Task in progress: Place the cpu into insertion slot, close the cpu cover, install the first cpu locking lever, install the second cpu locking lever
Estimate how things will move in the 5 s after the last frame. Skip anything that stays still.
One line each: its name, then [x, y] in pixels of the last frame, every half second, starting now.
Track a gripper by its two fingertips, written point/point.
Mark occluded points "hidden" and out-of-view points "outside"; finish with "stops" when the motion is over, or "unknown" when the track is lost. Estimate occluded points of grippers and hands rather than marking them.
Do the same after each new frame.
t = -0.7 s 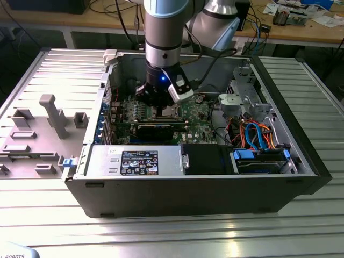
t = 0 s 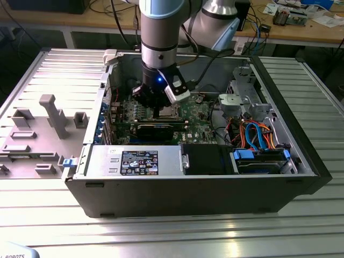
gripper: [157, 115]/[157, 115] [156, 116]/[156, 116] [155, 117]/[155, 117] [154, 118]/[154, 118] [153, 119]/[153, 119] [153, 119]/[153, 119] stops

